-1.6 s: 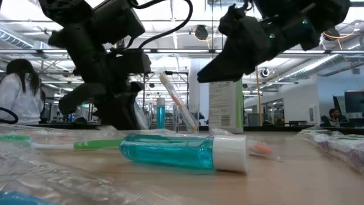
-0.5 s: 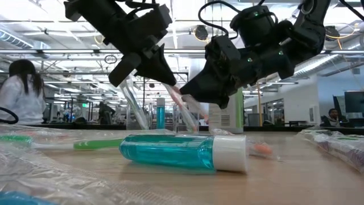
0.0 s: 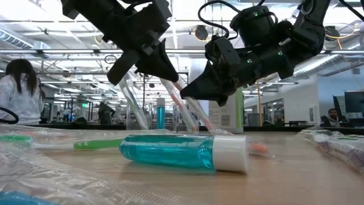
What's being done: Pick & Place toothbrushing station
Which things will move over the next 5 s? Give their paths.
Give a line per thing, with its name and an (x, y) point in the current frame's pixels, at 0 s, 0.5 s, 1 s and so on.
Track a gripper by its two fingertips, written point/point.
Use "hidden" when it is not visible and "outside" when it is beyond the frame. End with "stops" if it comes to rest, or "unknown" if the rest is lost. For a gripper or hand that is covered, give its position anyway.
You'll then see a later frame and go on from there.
wrapped red toothbrush: (186, 96) (185, 95) (185, 94) (181, 73) (178, 61) (178, 62) (179, 63) (156, 55) (133, 58) (143, 82) (143, 91)
robot's left gripper: (178, 78)/(178, 78) (182, 70)/(181, 74) (163, 7)/(163, 8) (145, 33)/(142, 28) (164, 40)/(161, 28) (181, 44)/(182, 35) (180, 46)/(180, 45) (154, 31)/(154, 30) (139, 51)/(139, 50) (148, 75)/(149, 74) (147, 82)/(149, 82)
robot's right gripper: (180, 96)/(181, 97) (181, 96)/(181, 97) (180, 96)/(181, 96) (175, 69)/(175, 70) (172, 62)/(172, 63) (172, 61)/(172, 62) (173, 64)/(173, 66) (176, 79)/(176, 84) stops

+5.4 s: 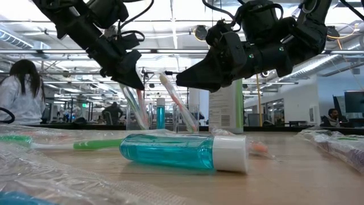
wrapped green toothbrush: (337, 137) (337, 137) (337, 137) (337, 137) (337, 137) (337, 137) (334, 138) (320, 131) (274, 94) (210, 42) (190, 61)
robot's left gripper: (142, 89)/(144, 89) (139, 93)/(141, 93) (142, 91)/(144, 92) (141, 93)/(144, 94) (139, 80)/(143, 78) (129, 67)/(131, 62) (123, 72)/(124, 68) (112, 82)/(112, 80) (112, 82)/(113, 80) (112, 82)/(113, 80) (114, 81)/(114, 77)
robot's right gripper: (176, 80)/(176, 84) (176, 80)/(176, 84) (176, 80)/(176, 84) (200, 81)/(199, 86) (288, 112)/(288, 115) (328, 116)/(330, 120) (324, 142)/(328, 145) (320, 145)/(320, 146) (243, 64)/(243, 64) (209, 17)/(209, 17) (184, 41)/(184, 41)

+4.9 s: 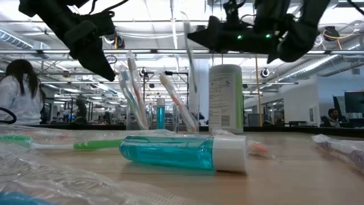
wrapped green toothbrush: (191, 57) (183, 76) (188, 99) stops
robot's left gripper: (114, 80)/(114, 77) (113, 81)/(113, 78) (113, 81)/(113, 78) (113, 81)/(113, 78) (112, 82)/(112, 79) (112, 82)/(111, 79) (112, 80)/(110, 75) (115, 54)/(104, 41) (147, 37)/(124, 14) (199, 105)/(172, 97) (208, 155)/(186, 157)
robot's right gripper: (188, 36)/(188, 36) (179, 58)/(179, 58) (184, 85)/(184, 85) (188, 92)/(188, 92) (185, 87)/(187, 87) (187, 72)/(192, 71) (208, 81)/(210, 83) (211, 75)/(210, 80) (207, 70)/(207, 76) (202, 96)/(203, 101) (203, 100)/(203, 105)

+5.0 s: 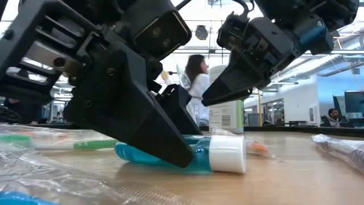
blue mouthwash bottle: (181, 153) (183, 146) (152, 82) (146, 47) (144, 17) hidden hidden hidden hidden hidden hidden
robot's left gripper: (208, 155)/(186, 157) (202, 150)/(189, 147) (166, 87)/(158, 85) (154, 49)/(152, 47) (156, 23)/(155, 18) outside outside outside outside outside outside
robot's right gripper: (203, 100)/(203, 105) (202, 99)/(202, 104) (198, 98)/(198, 99) (183, 78)/(185, 78) (171, 31)/(175, 31) outside outside outside outside outside outside

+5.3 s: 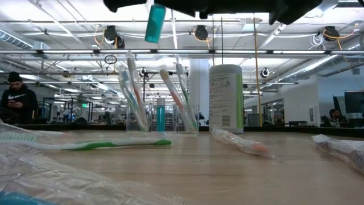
wrapped red toothbrush: (138, 91) (138, 91) (138, 91) (139, 93) (142, 93) (145, 92) stops
wrapped green toothbrush: (187, 97) (187, 97) (185, 98) (188, 100) (190, 100) (192, 100) stops
blue mouthwash bottle: (156, 18) (165, 62) (162, 85) (168, 90) (170, 99) (173, 108) (175, 116) stops
blue mouthwash bottle: (160, 114) (160, 114) (161, 115) (162, 116) (163, 116) (166, 116) stops
clear plastic toothbrush holder: (163, 119) (163, 119) (163, 119) (164, 119) (166, 119) (169, 119) (172, 119) stops
robot's left gripper: outside (122, 7)/outside (123, 14)/outside (123, 14)/outside (123, 14)/outside (123, 14)/outside (122, 16)/(115, 1) (103, 42)/(97, 30) (92, 54)/(74, 37) (84, 57)/(53, 40) (82, 106)/(71, 101)
robot's right gripper: outside/(158, 1) (163, 48)/(167, 50) (160, 72)/(165, 73) (164, 78)/(169, 78) (168, 89)/(173, 89) (168, 91)/(176, 92) (166, 69)/(174, 70) (184, 55)/(186, 59) (194, 40)/(190, 50) stops

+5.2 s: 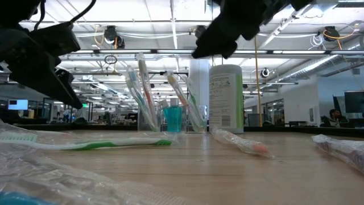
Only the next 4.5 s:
wrapped orange toothbrush: (35, 134) (35, 134) (35, 134) (34, 134) (32, 134) (43, 127) (74, 107) (104, 87) (119, 81) (130, 79)
robot's left gripper: (81, 107)/(71, 103) (52, 130)/(40, 130) (44, 125)/(29, 126) (16, 127)/(1, 133) (19, 135)/(3, 142) (20, 138)/(11, 142) (60, 123)/(59, 123) (101, 81)/(101, 81) (124, 77)/(124, 77) (133, 69)/(133, 69)
robot's right gripper: (196, 47)/(193, 57) (225, 89)/(222, 96) (225, 89)/(222, 95) (223, 86)/(220, 93) (221, 85)/(218, 92) (221, 85)/(218, 92) (178, 74)/(181, 78) (147, 67)/(149, 70) (147, 71)/(150, 74) (141, 48)/(144, 53)

